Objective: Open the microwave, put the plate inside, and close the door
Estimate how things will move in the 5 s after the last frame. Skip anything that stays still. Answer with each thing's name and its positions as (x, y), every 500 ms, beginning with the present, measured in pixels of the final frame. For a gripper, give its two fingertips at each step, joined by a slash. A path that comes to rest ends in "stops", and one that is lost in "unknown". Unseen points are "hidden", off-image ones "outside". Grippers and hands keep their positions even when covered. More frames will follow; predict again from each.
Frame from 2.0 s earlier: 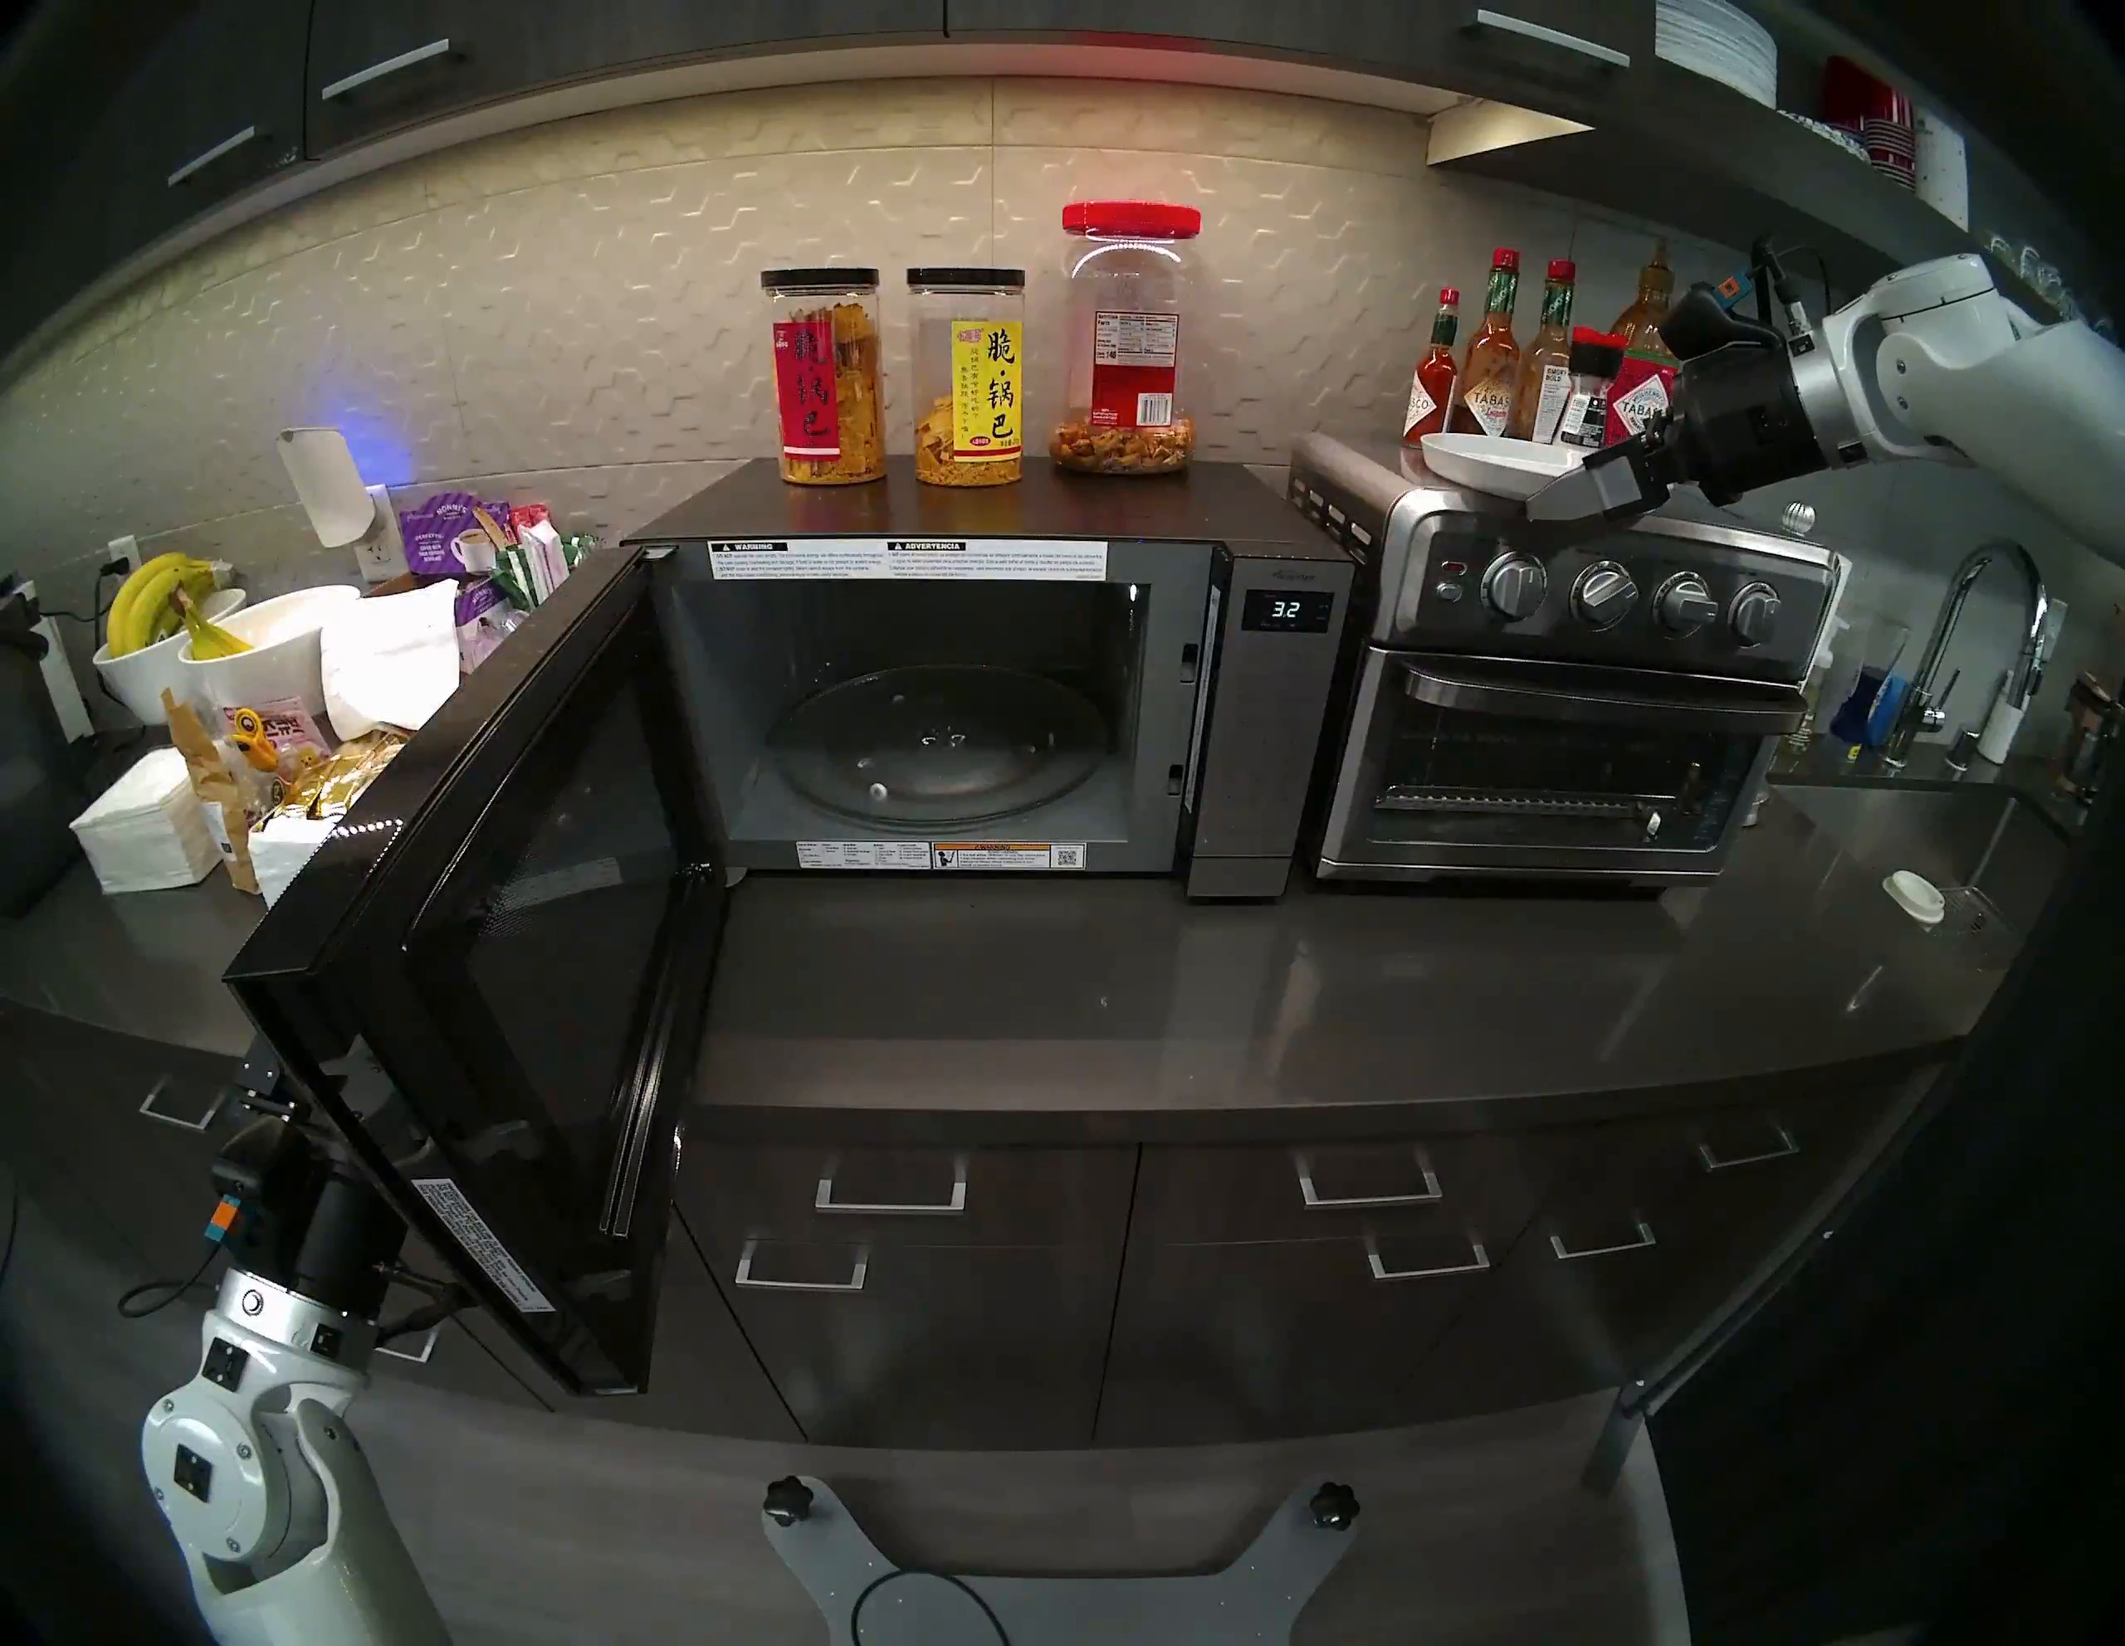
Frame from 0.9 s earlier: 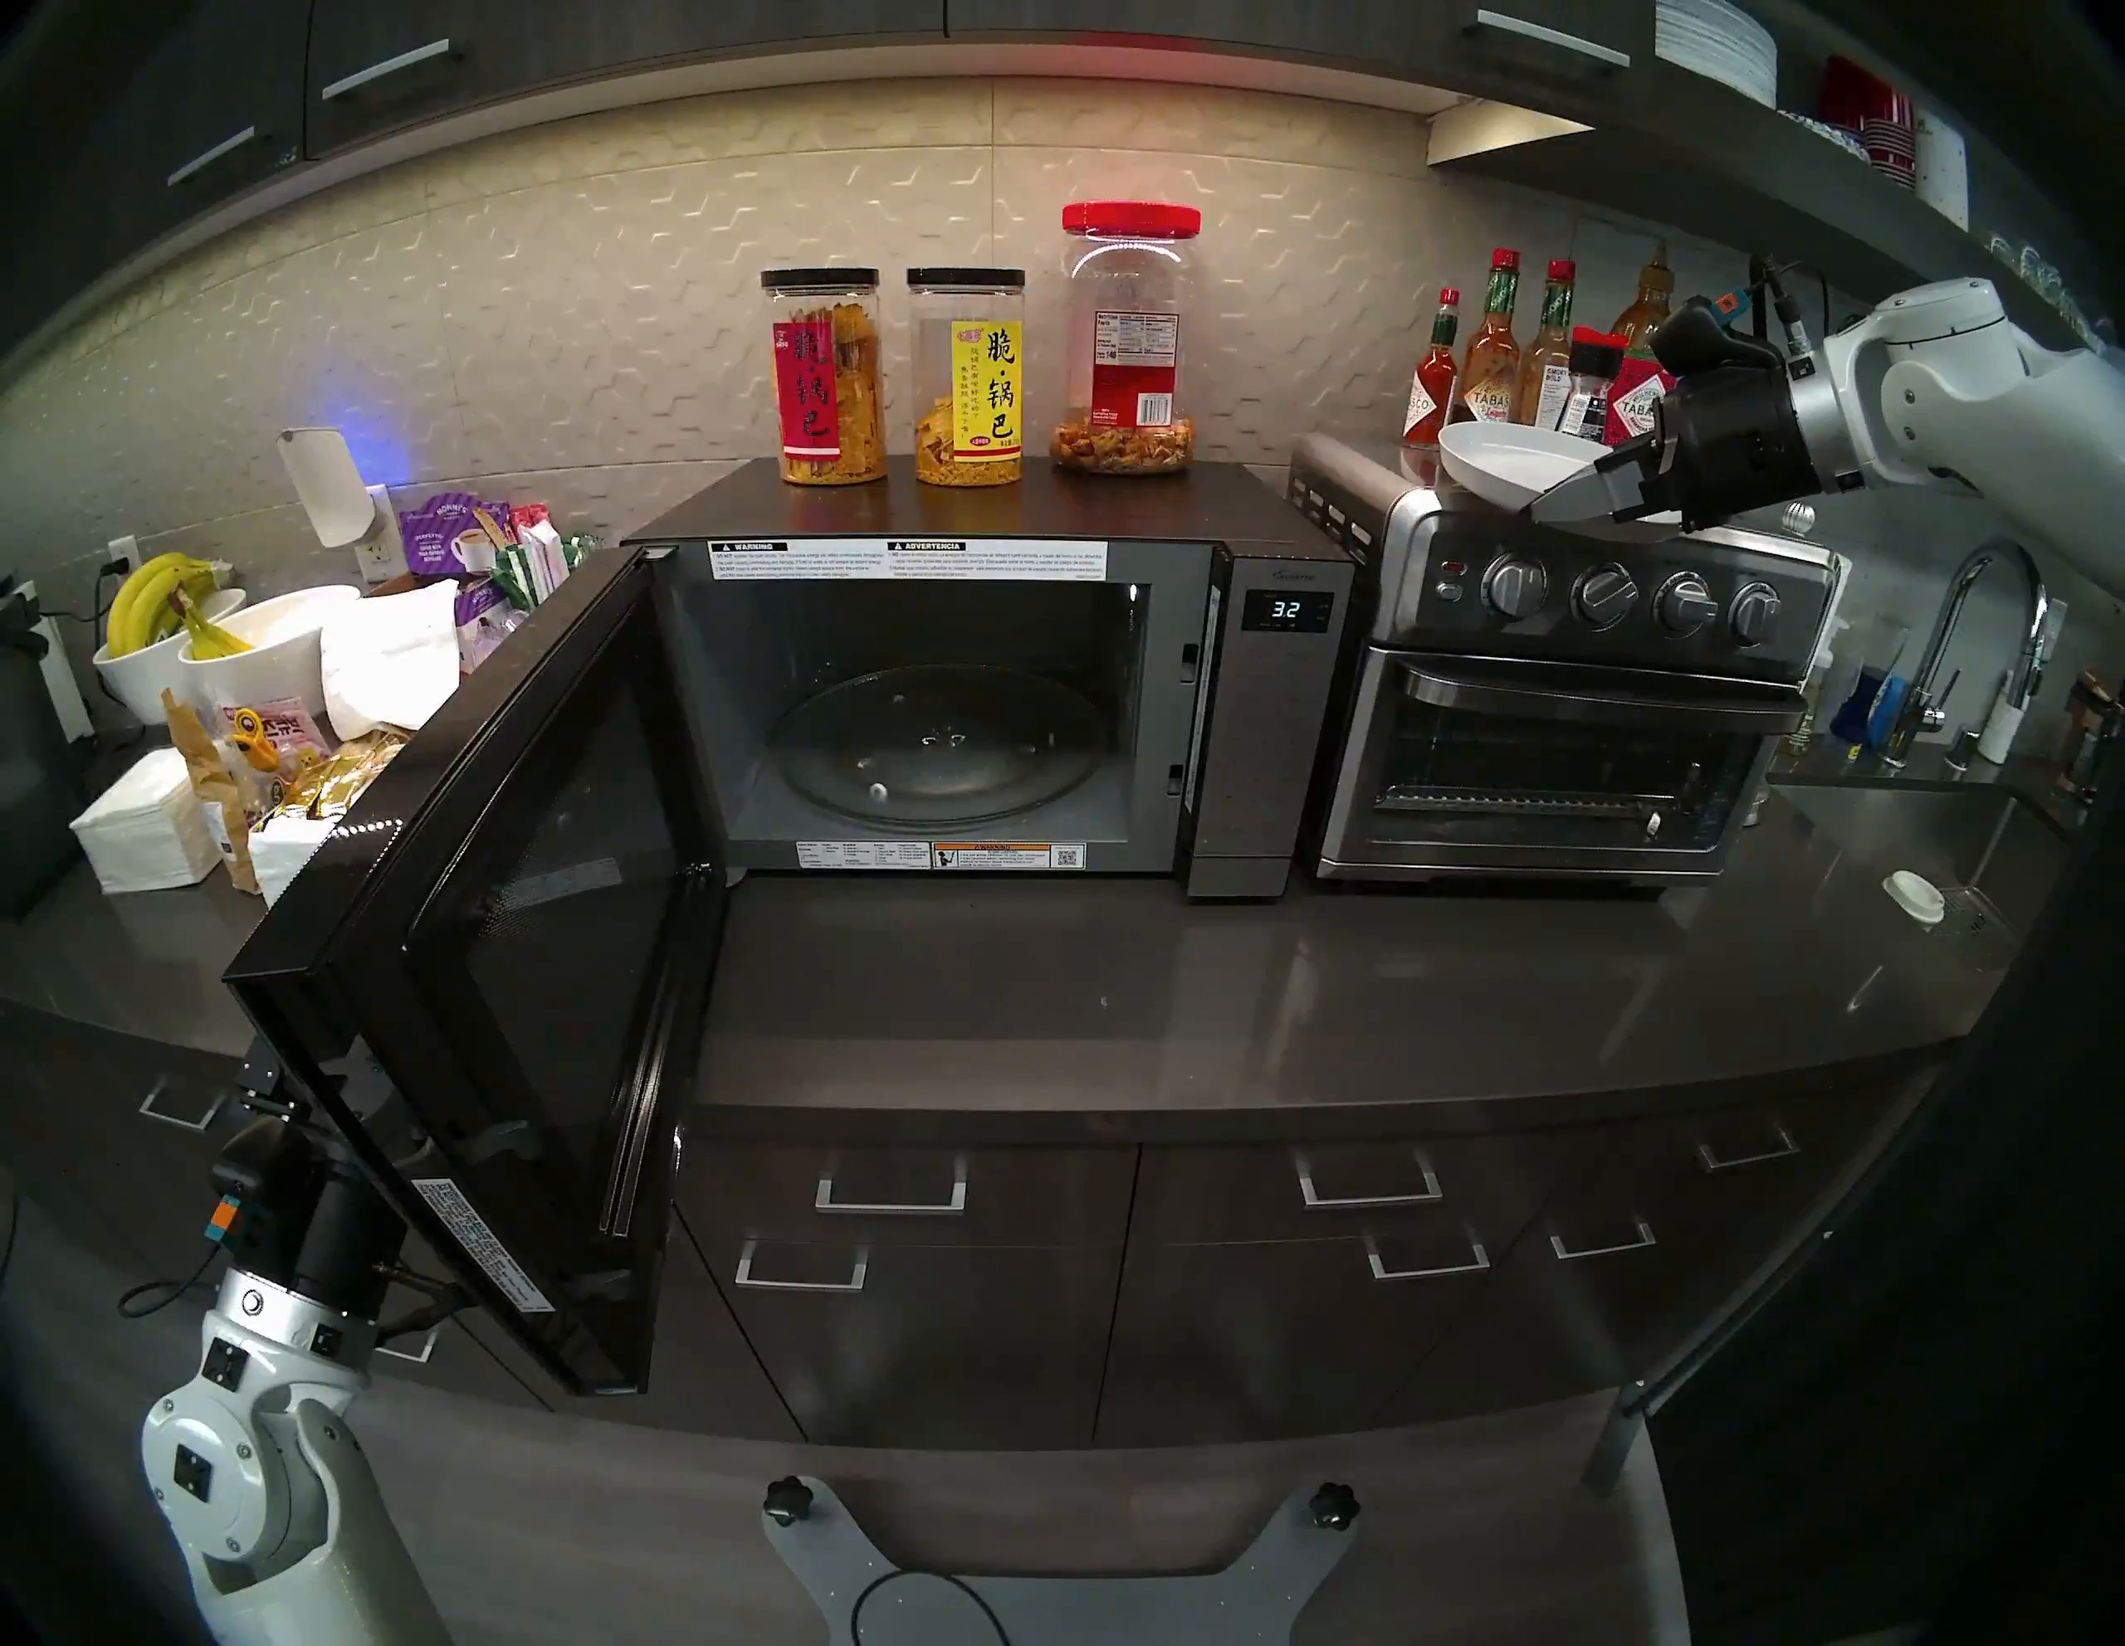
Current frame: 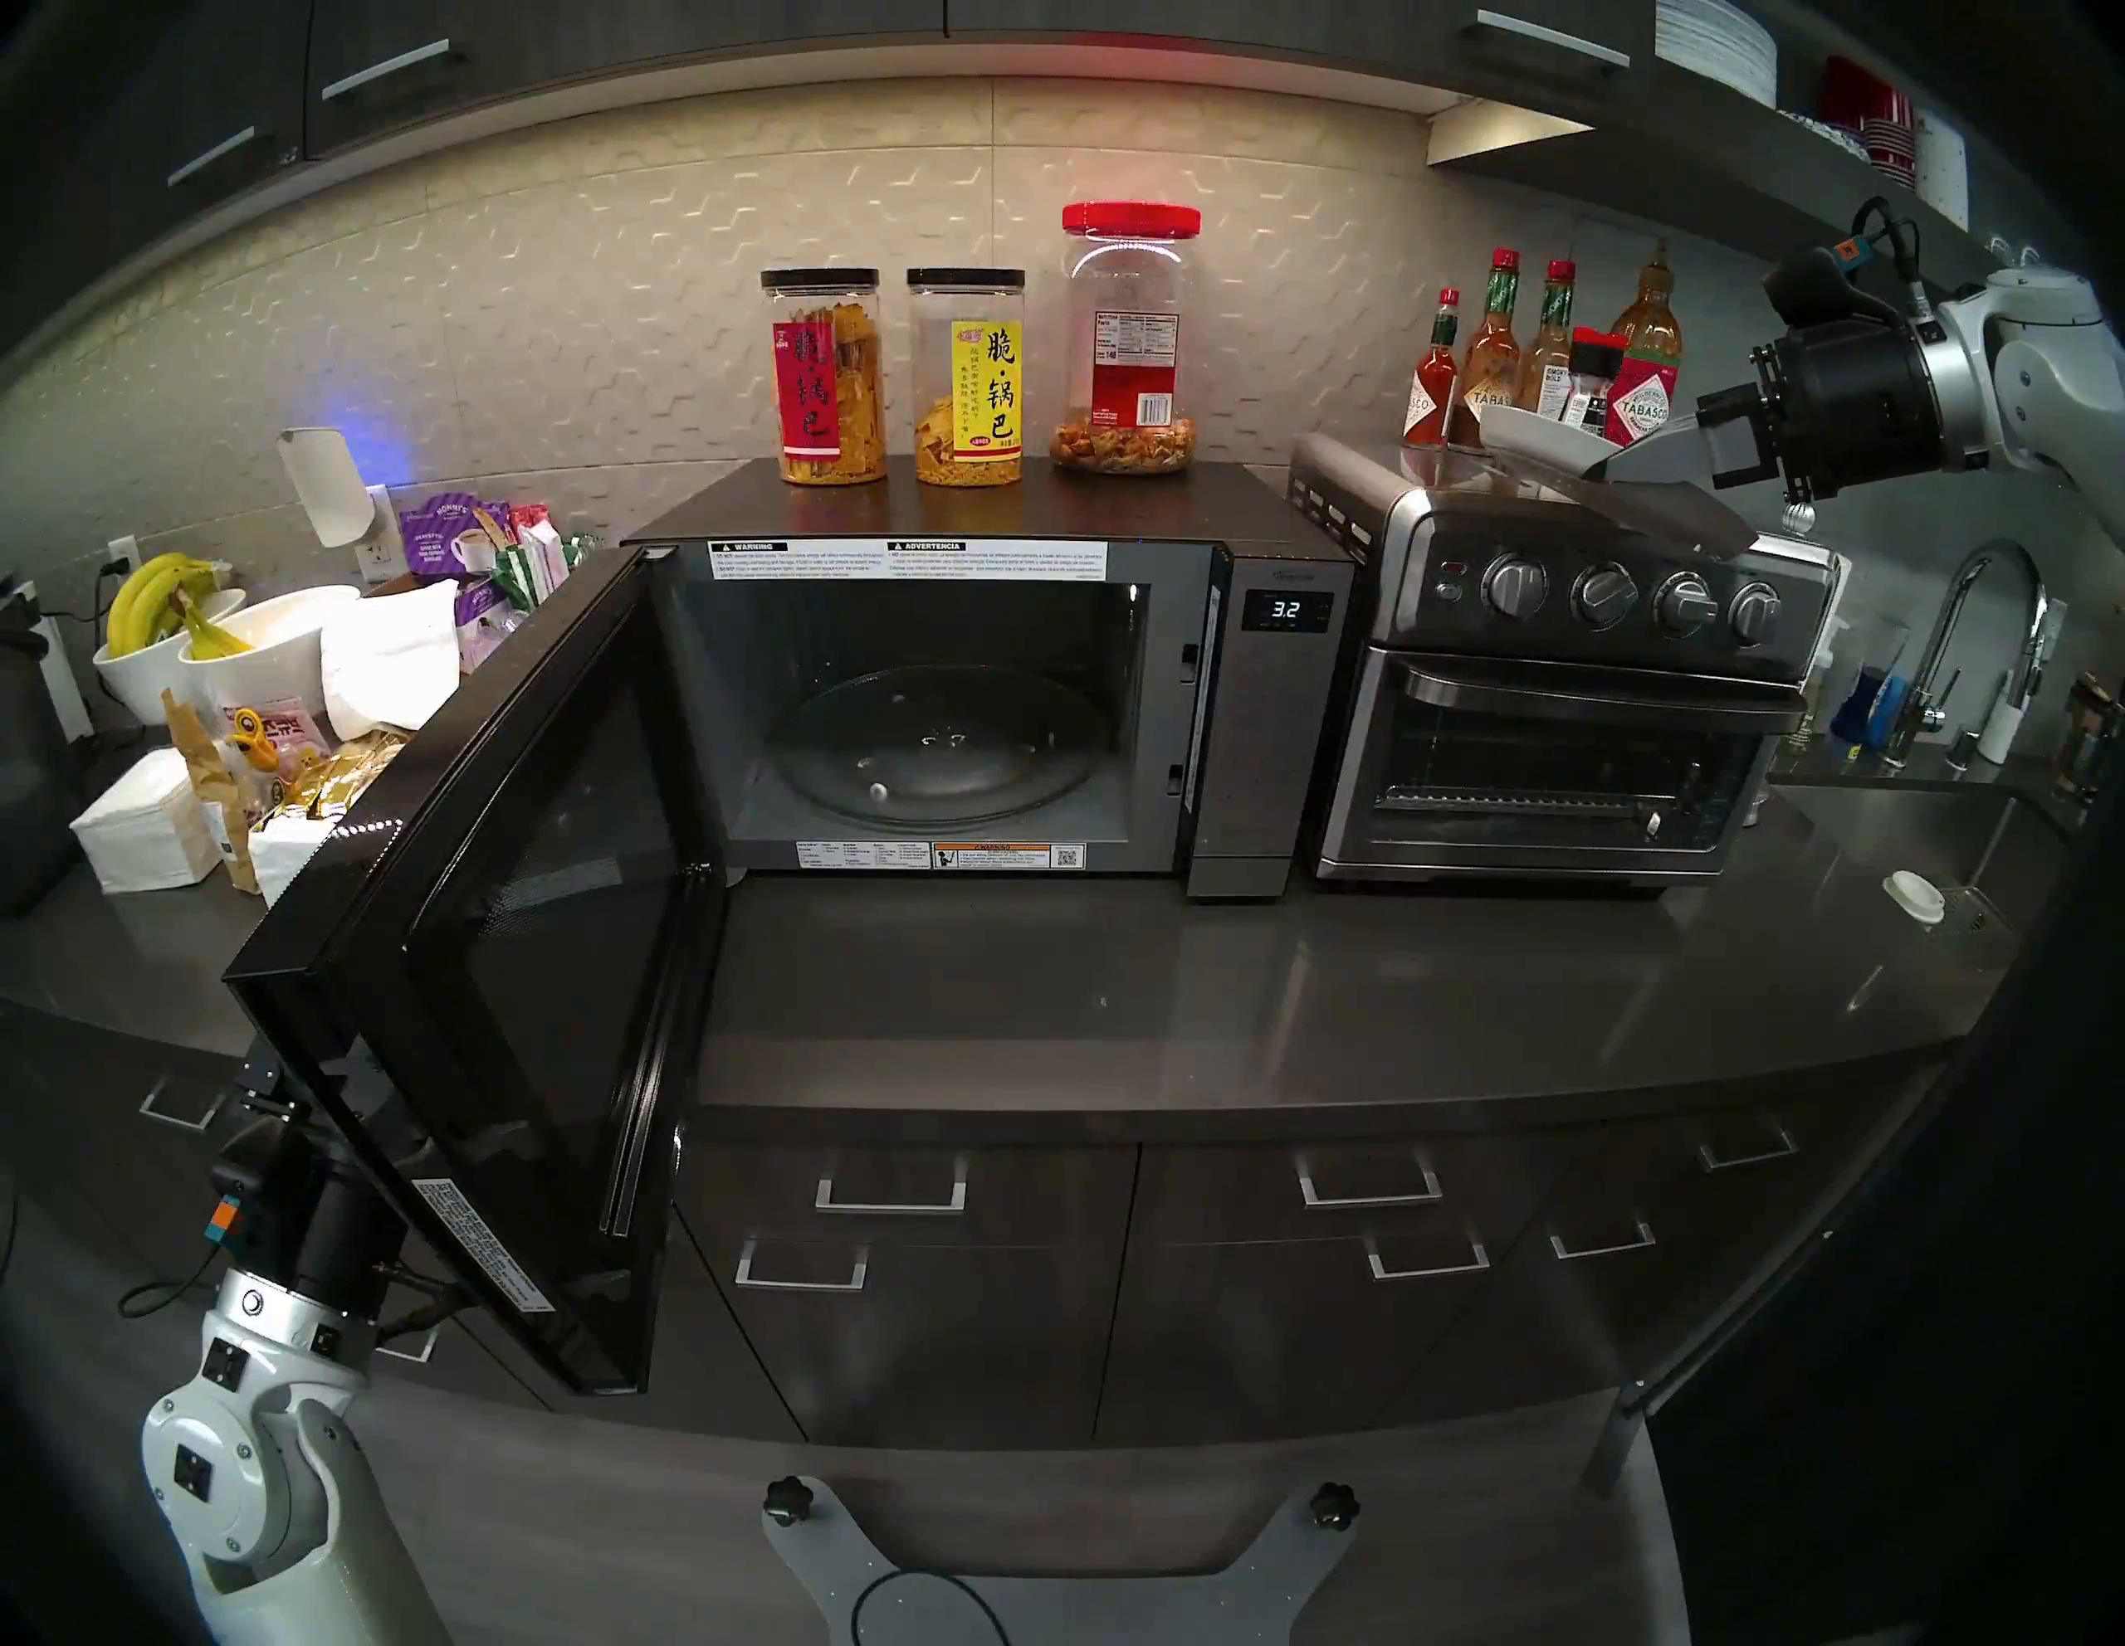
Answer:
white plate: (1617, 481) (1624, 534) (1599, 581) (1533, 633) (1444, 680) (1353, 726) (1272, 761) (1205, 782) (1139, 802) (1090, 814) (1055, 818)
right gripper: (1584, 468)/(1581, 481) (1607, 501)/(1607, 514) (1588, 559)/(1588, 572) (1523, 629)/(1523, 642) (1431, 688)/(1431, 701) (1336, 743)/(1336, 757) (1250, 789)/(1250, 802) (1179, 820)/(1179, 833) (1108, 851)/(1108, 864) (1061, 869)/(1061, 882) (1029, 878)/(1029, 891)

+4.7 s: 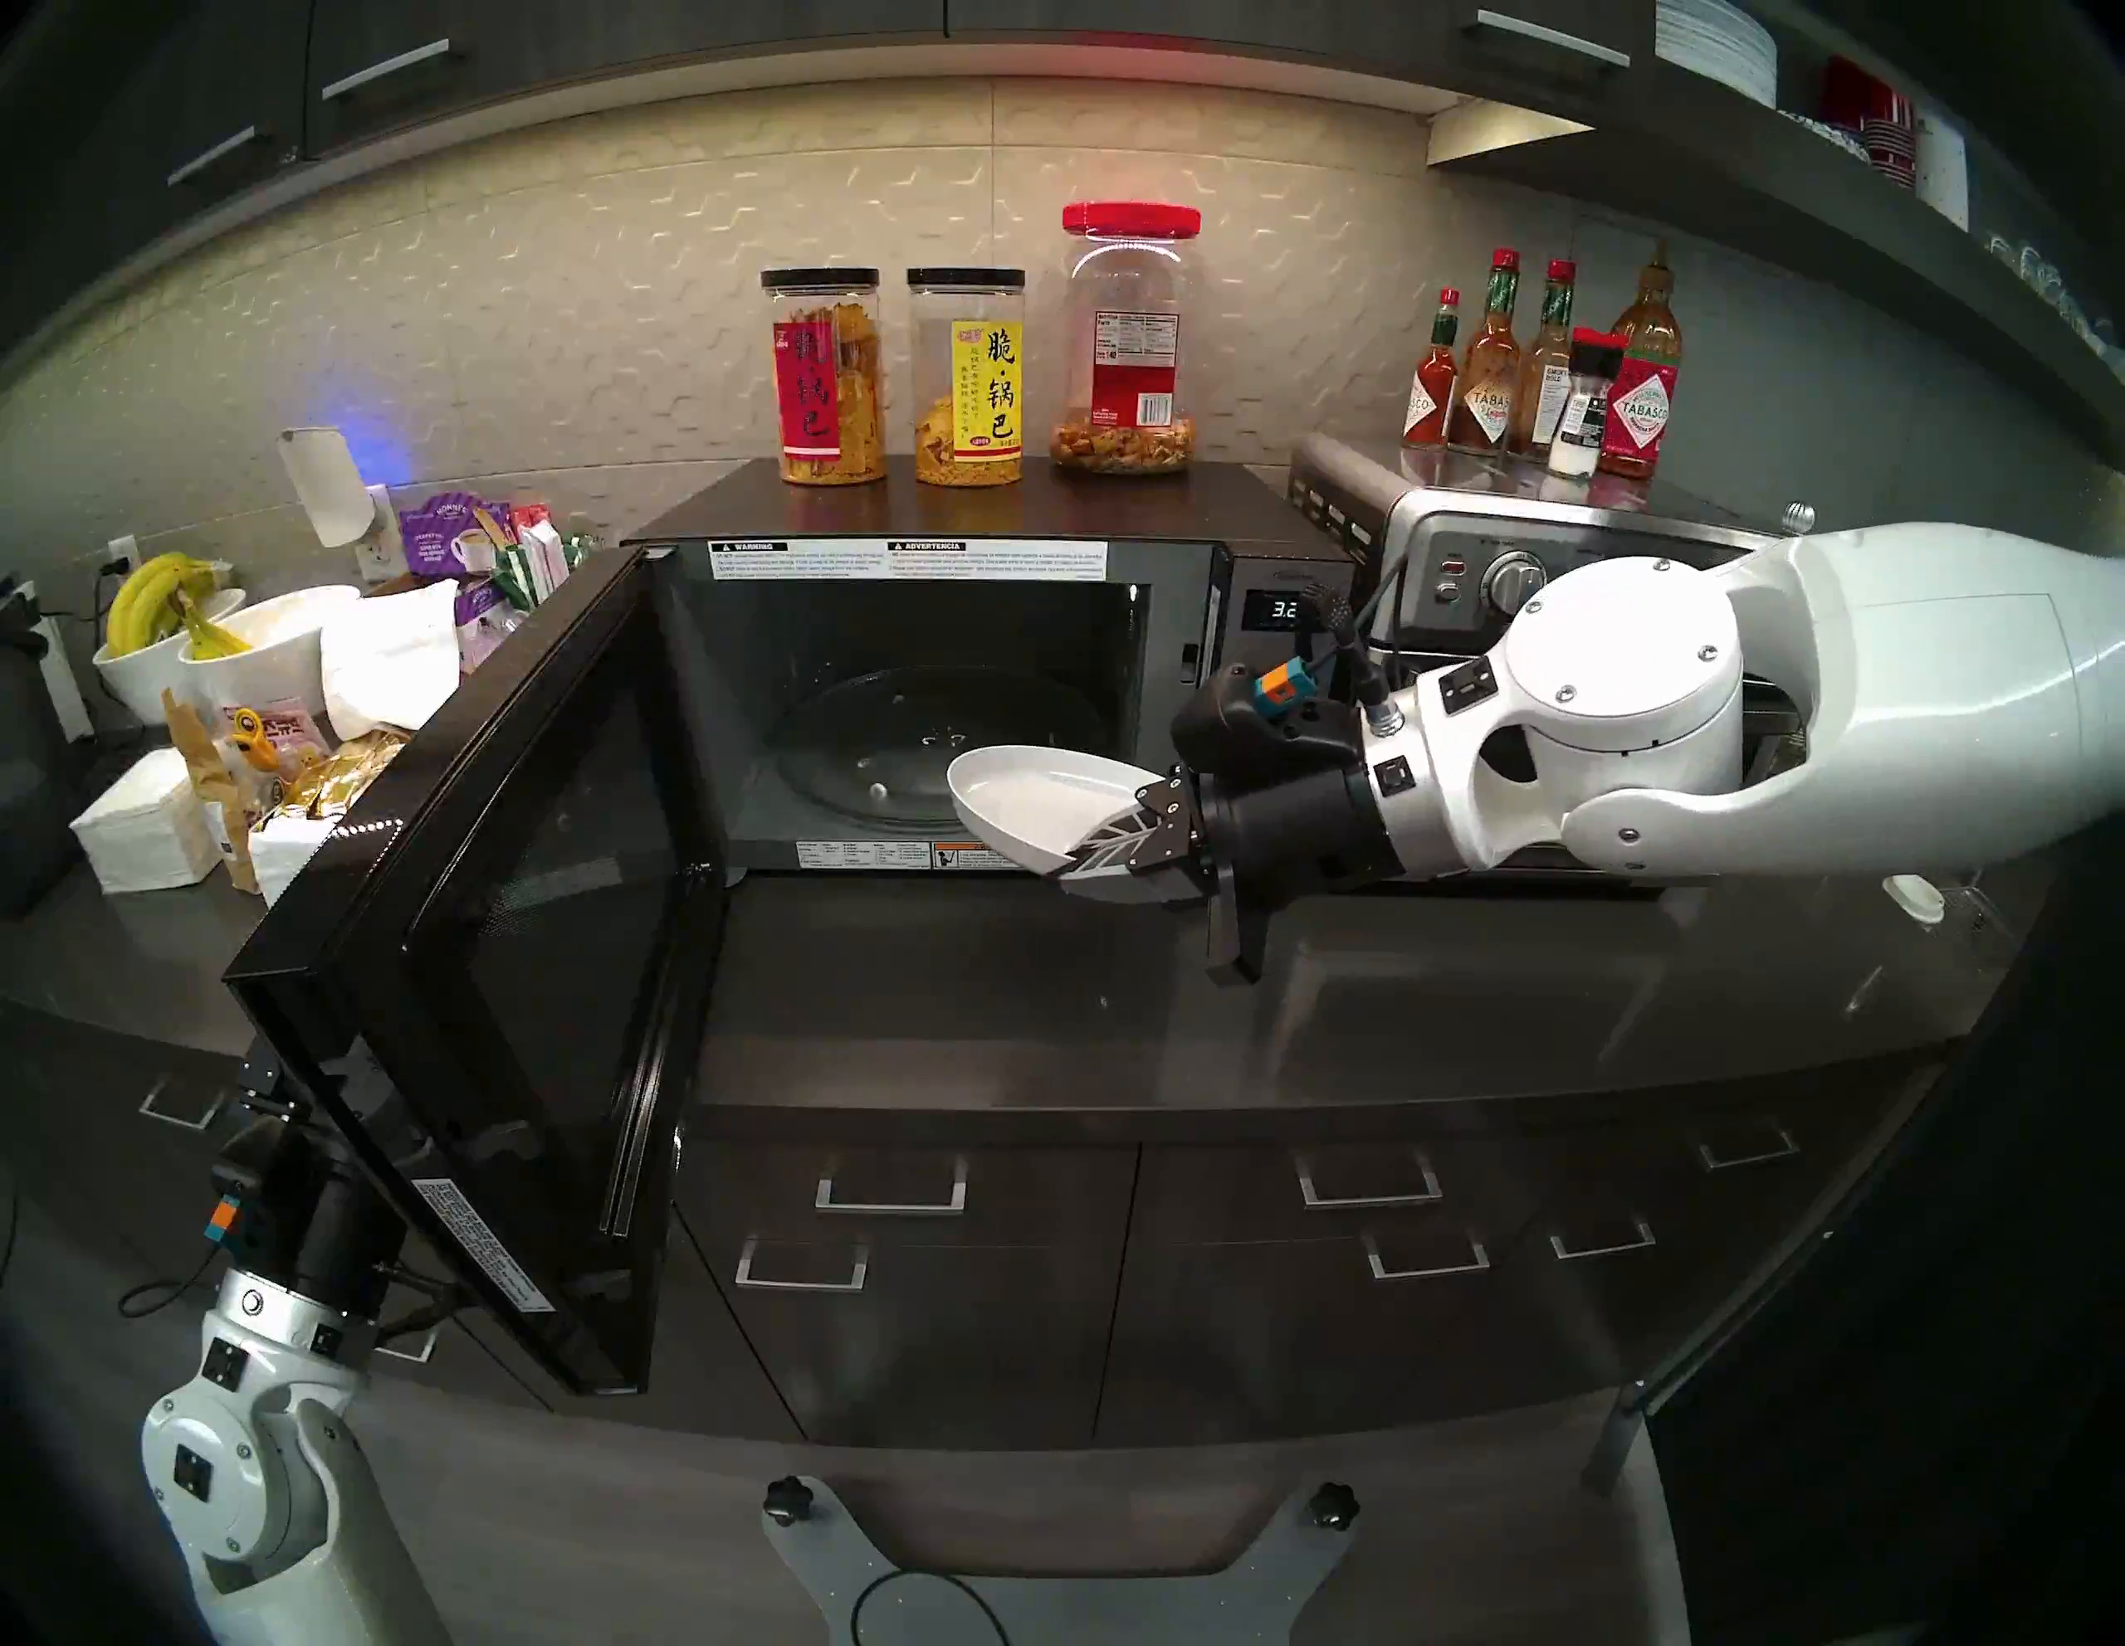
white plate: (1076, 816) (1040, 818) (1007, 816) (975, 812) (948, 816) (929, 800) (914, 786) (910, 769) (920, 760) stops
right gripper: (1049, 873)/(1049, 886) (1016, 881)/(1016, 894) (983, 882)/(984, 895) (950, 876)/(953, 889) (923, 876)/(926, 889) (896, 858)/(900, 871) (873, 838)/(877, 852) (867, 817)/(870, 830) (877, 804)/(880, 818) stops

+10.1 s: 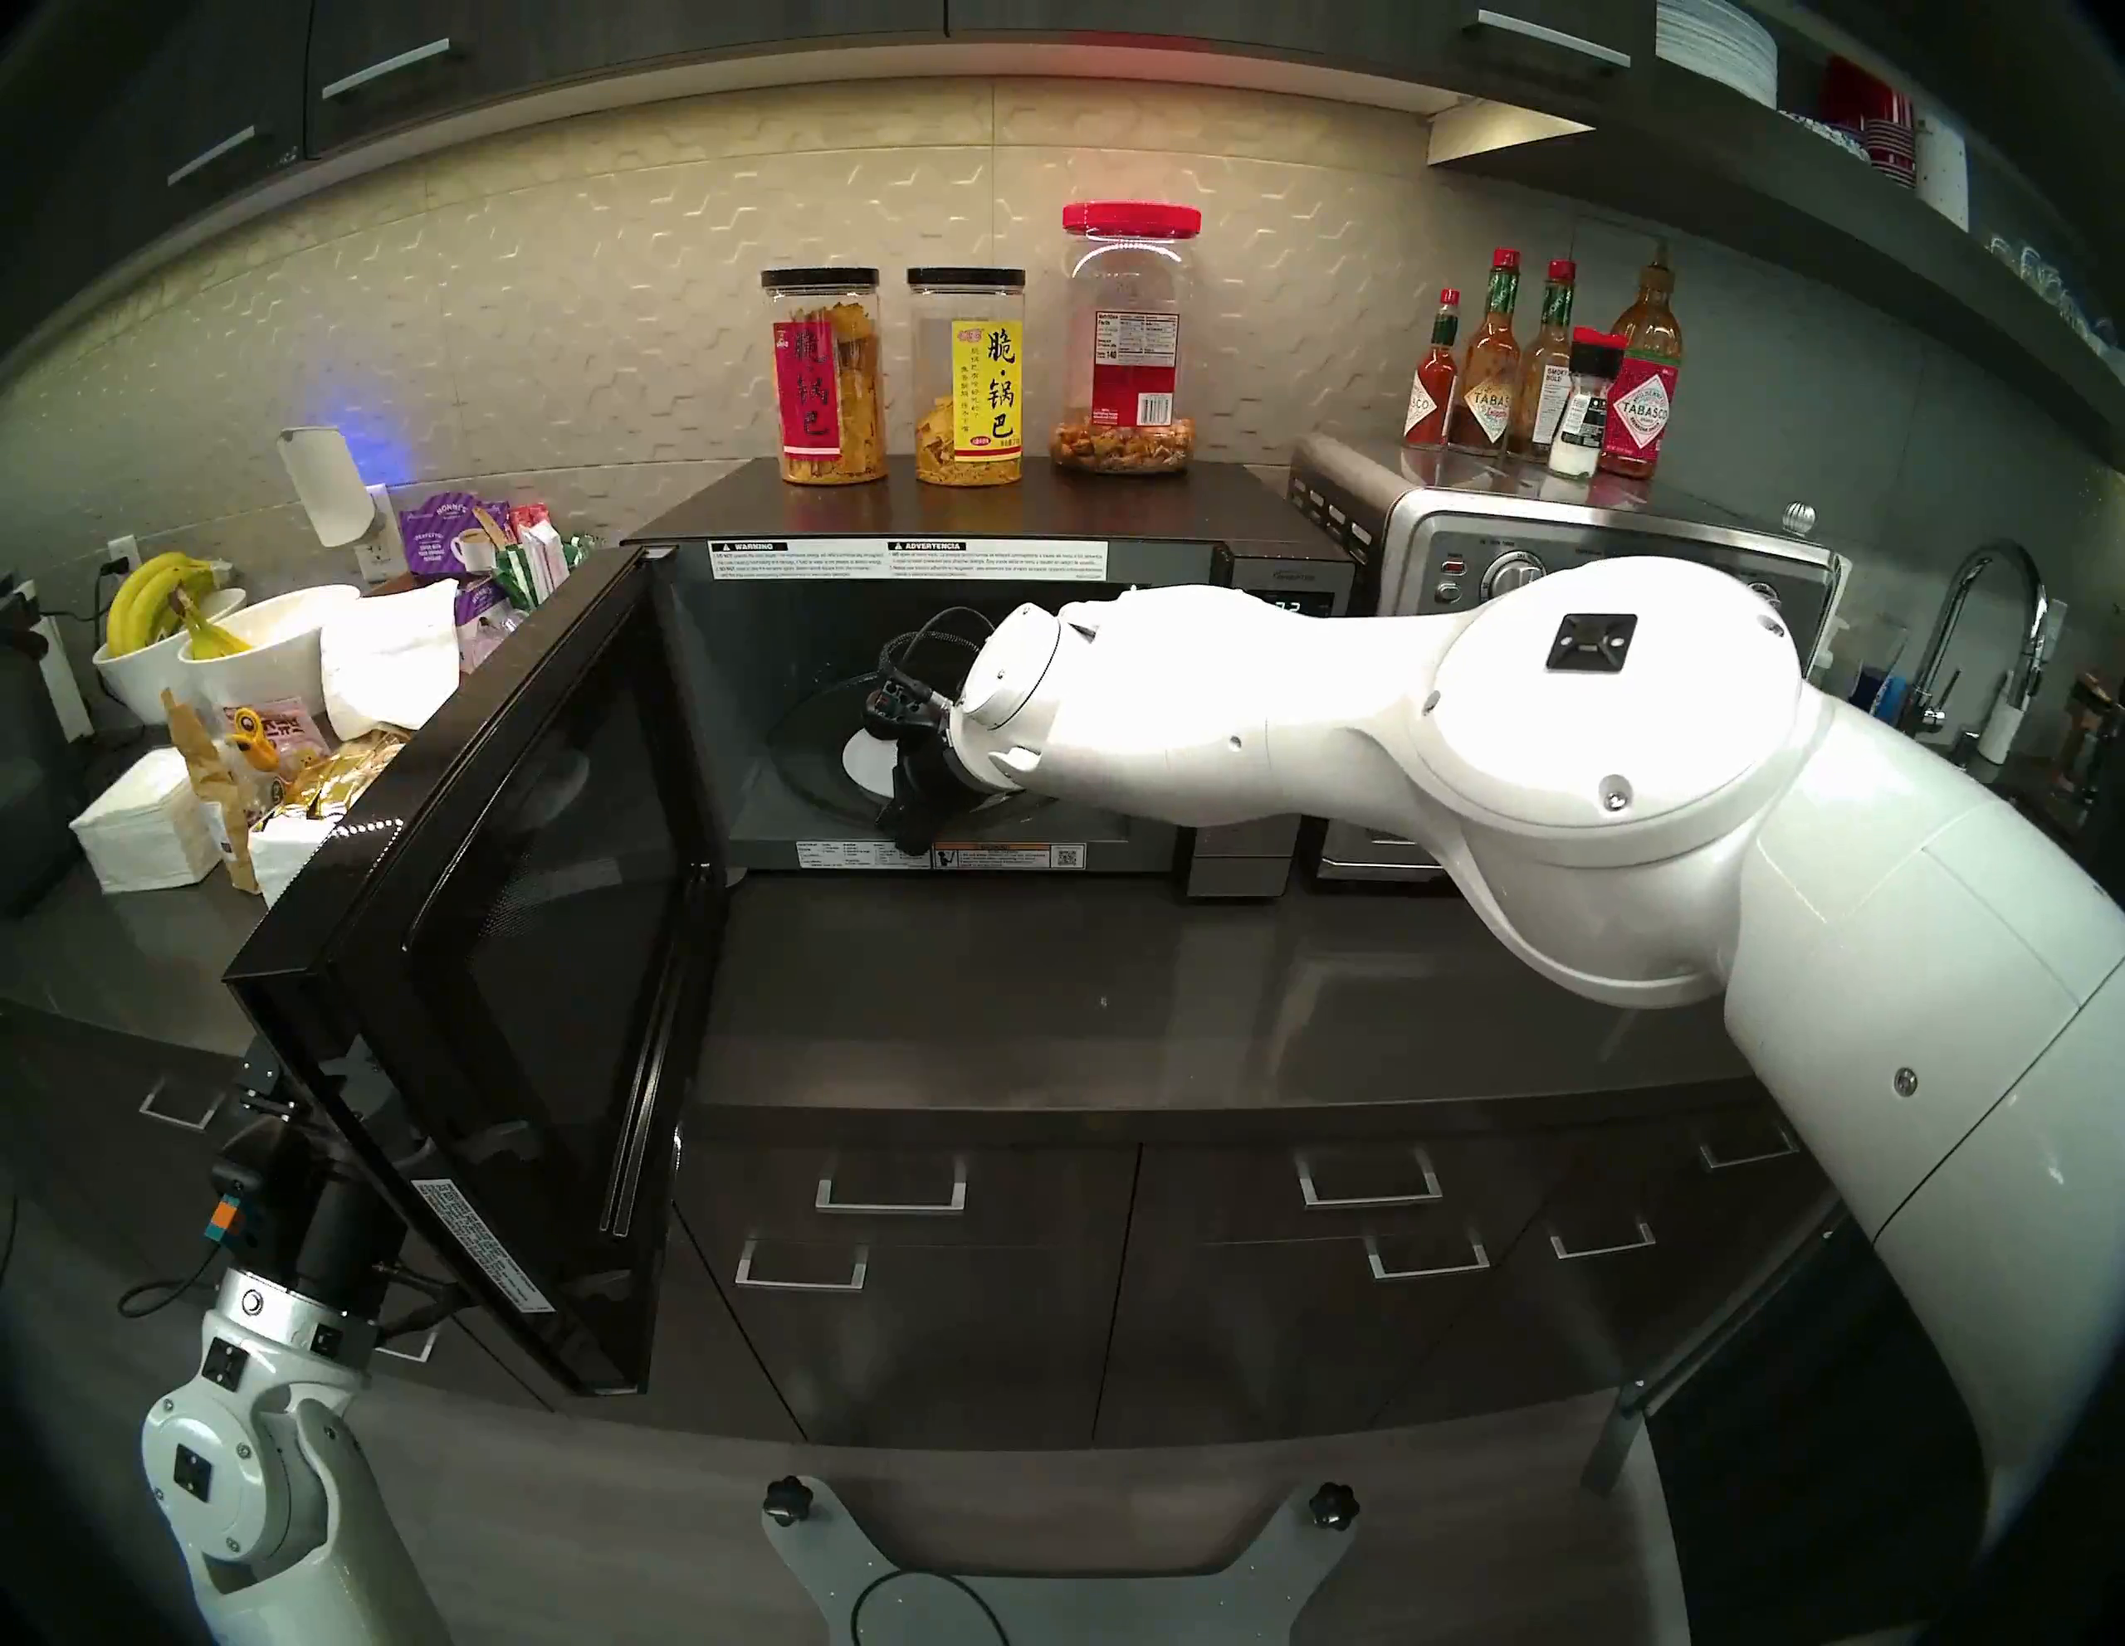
right gripper: (900, 770)/(890, 803) (903, 773)/(890, 806) (906, 782)/(893, 815) (920, 768)/(906, 799) (953, 762)/(940, 789) (996, 765)/(986, 787) (1049, 772)/(1041, 790) (1122, 755)/(1115, 771) (1244, 730)/(1237, 745) (1373, 739)/(1367, 752) (1469, 741)/(1466, 755)

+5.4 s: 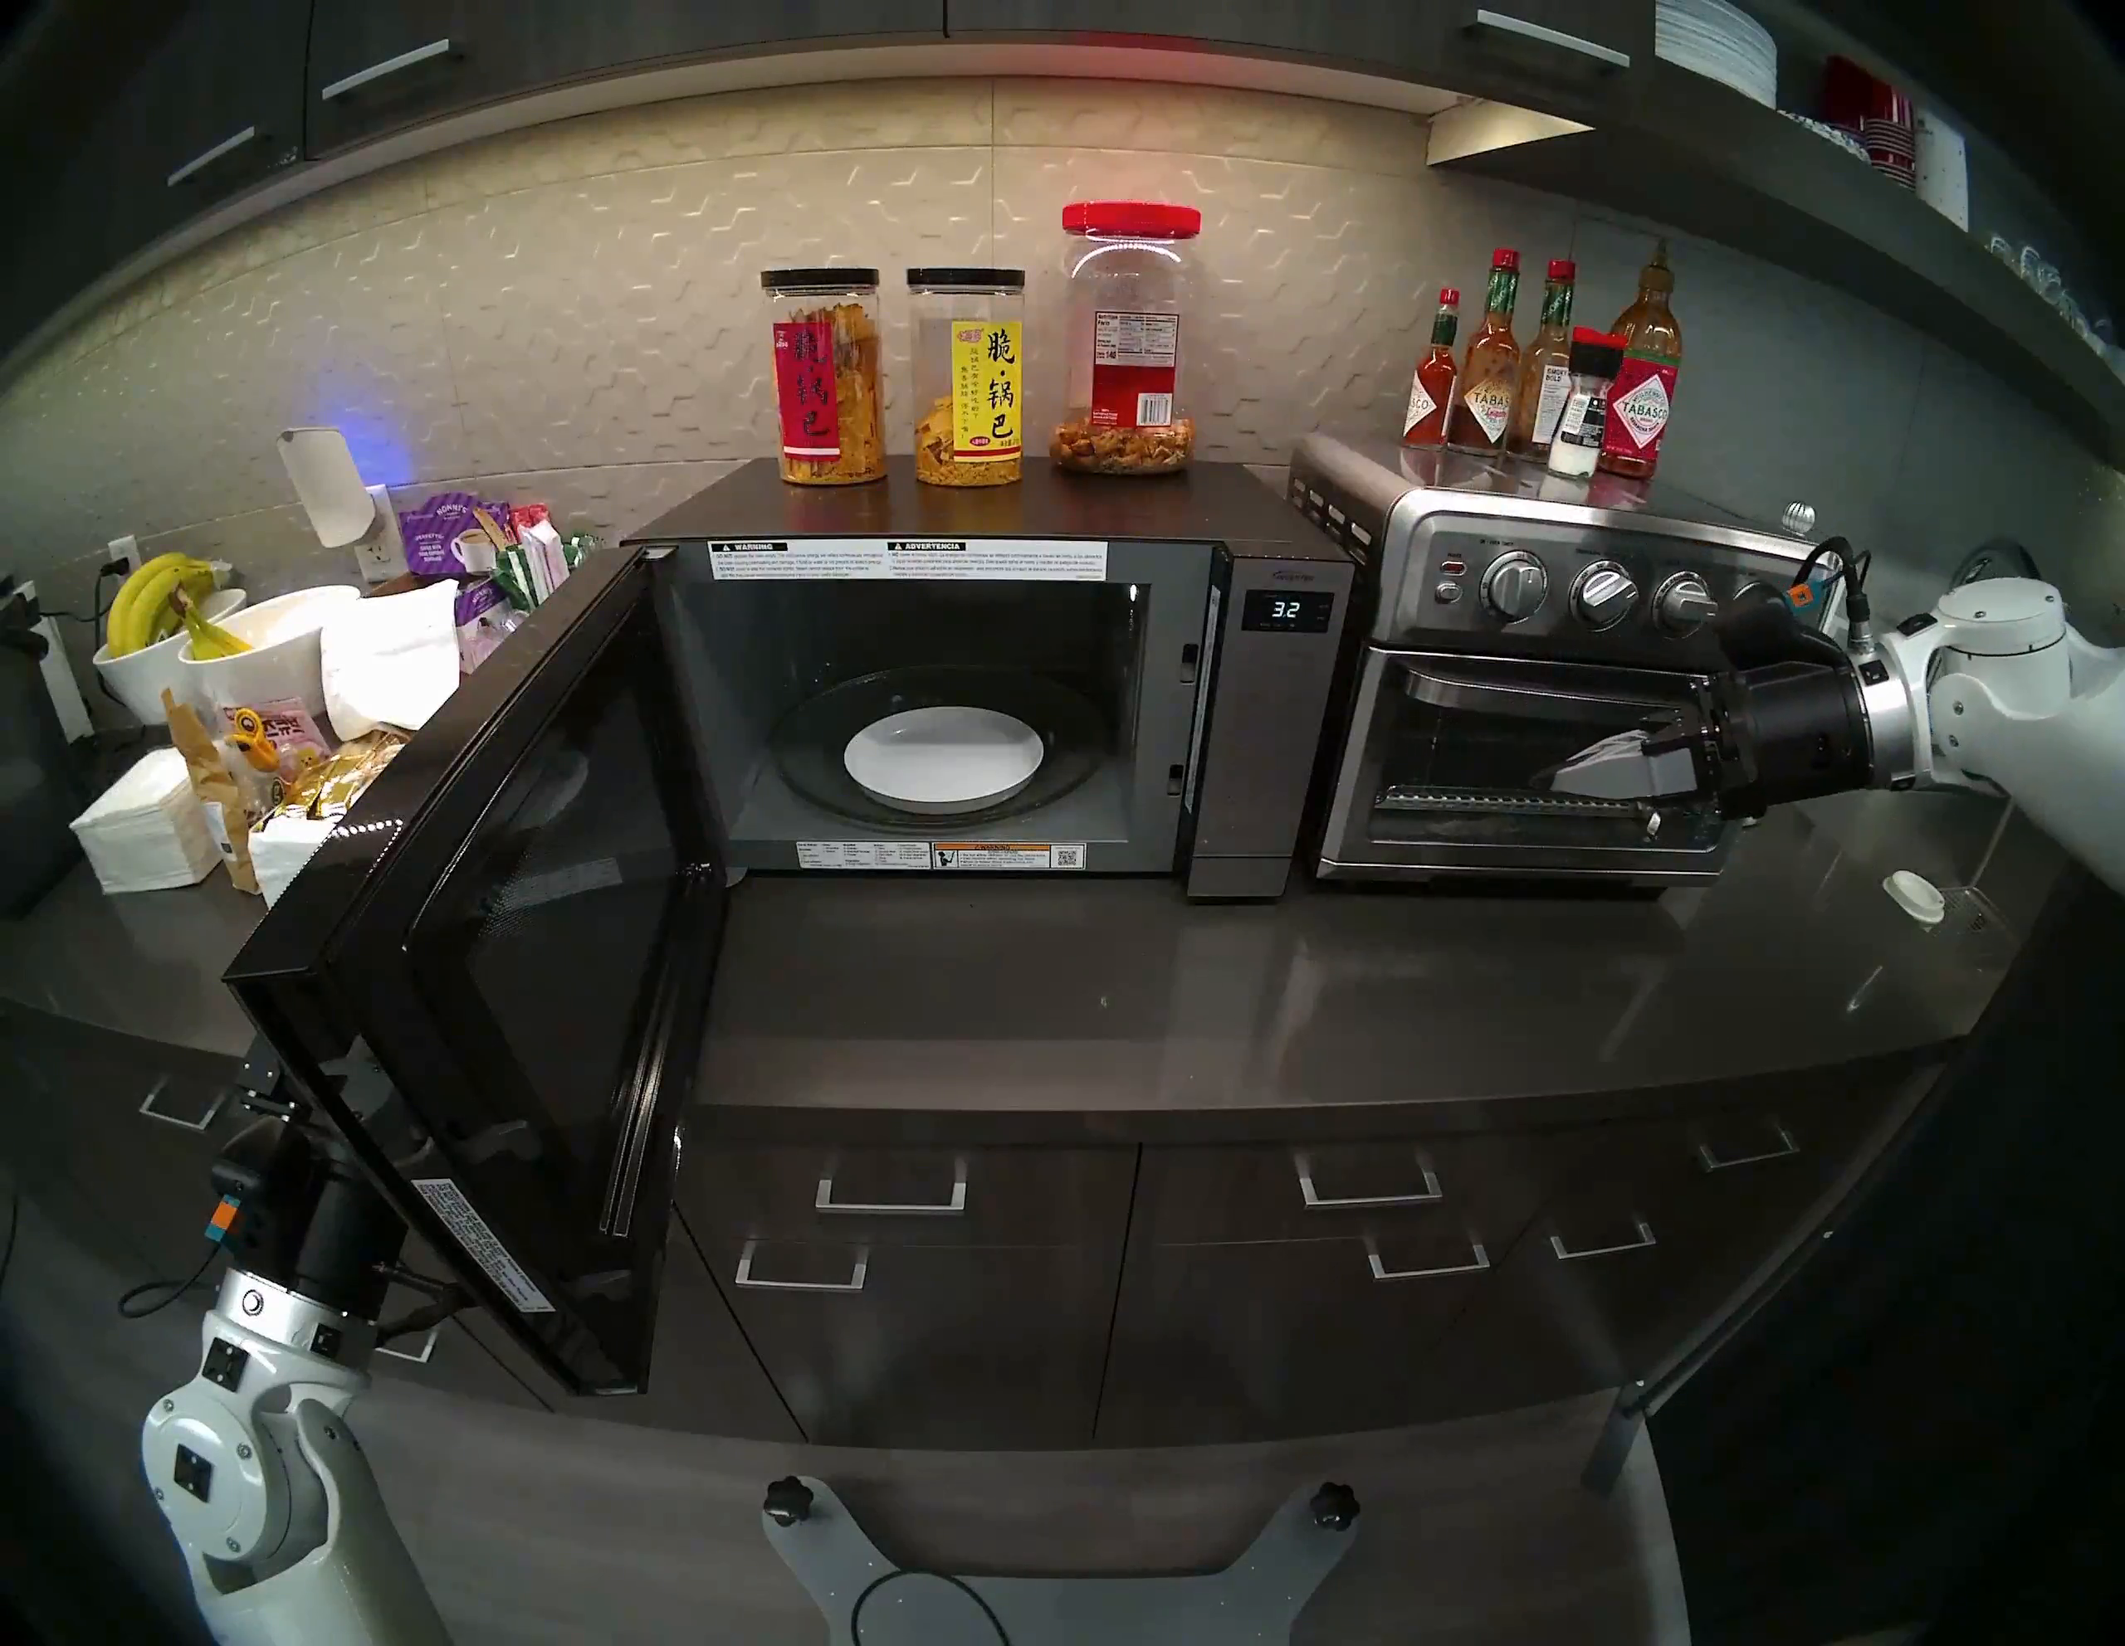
black microwave door: (525, 949) (525, 949) (525, 949) (525, 949) (525, 949) (519, 949) (510, 949) (501, 949) (487, 949) (503, 949) (572, 943)
left gripper: (319, 1015)/(448, 1075) (319, 1015)/(448, 1075) (319, 1015)/(448, 1075) (319, 1015)/(448, 1075) (319, 1015)/(448, 1075) (310, 1017)/(441, 1077) (293, 1021)/(426, 1080) (268, 1028)/(400, 1087) (288, 1017)/(414, 1075) (345, 996)/(463, 1055) (420, 972)/(535, 1024)
right gripper: (1554, 770)/(1551, 786) (1584, 773)/(1587, 800) (1610, 757)/(1611, 819) (1622, 752)/(1624, 830) stops

